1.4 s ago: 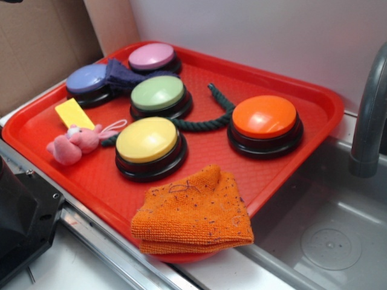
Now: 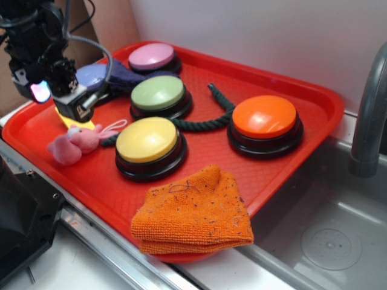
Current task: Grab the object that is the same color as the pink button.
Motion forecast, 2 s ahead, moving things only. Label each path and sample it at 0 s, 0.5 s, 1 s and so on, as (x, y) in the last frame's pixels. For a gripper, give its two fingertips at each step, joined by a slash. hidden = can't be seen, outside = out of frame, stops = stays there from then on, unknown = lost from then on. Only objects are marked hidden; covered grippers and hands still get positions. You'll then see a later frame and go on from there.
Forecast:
pink plush toy: (76, 143) (72, 147) (56, 143) (50, 143) (58, 119)
black robot gripper: (31, 99)/(82, 120) (44, 127)/(84, 145) (48, 134)/(90, 150) (44, 134)/(85, 150) (53, 110)/(96, 128)

